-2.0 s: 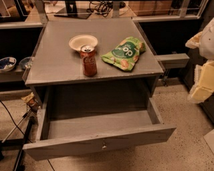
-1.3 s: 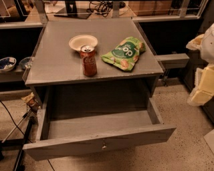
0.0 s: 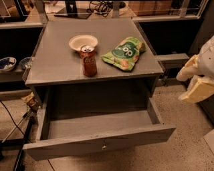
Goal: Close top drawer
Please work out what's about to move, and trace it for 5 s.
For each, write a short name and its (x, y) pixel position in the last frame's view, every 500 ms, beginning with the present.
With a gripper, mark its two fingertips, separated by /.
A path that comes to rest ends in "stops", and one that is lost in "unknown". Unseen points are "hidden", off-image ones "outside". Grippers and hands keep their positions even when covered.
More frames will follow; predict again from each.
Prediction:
robot gripper with yellow fingers: (178, 78)/(181, 99) (174, 88)/(176, 102) (169, 97)/(171, 106) (165, 106)/(166, 111) (159, 112)/(161, 117) (157, 120)/(159, 125) (151, 133)/(152, 137) (144, 139)/(145, 143) (141, 139)/(142, 143) (140, 141)/(141, 145) (139, 143)/(140, 147)

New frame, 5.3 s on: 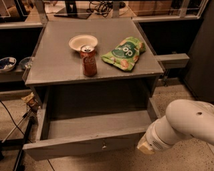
gray wooden top drawer: (99, 118) (98, 116) (98, 112) (97, 108) (97, 104) (97, 103) (96, 100) (96, 100) (95, 97) stops
robot gripper with yellow fingers: (138, 144)/(139, 148) (133, 139)/(133, 142) (127, 134)/(127, 138) (125, 131)/(124, 134) (122, 126)/(122, 129) (120, 119)/(119, 122) (117, 113)/(117, 116) (116, 110)/(115, 113) (111, 104)/(111, 107) (111, 103)/(110, 106) (113, 103)/(112, 106)

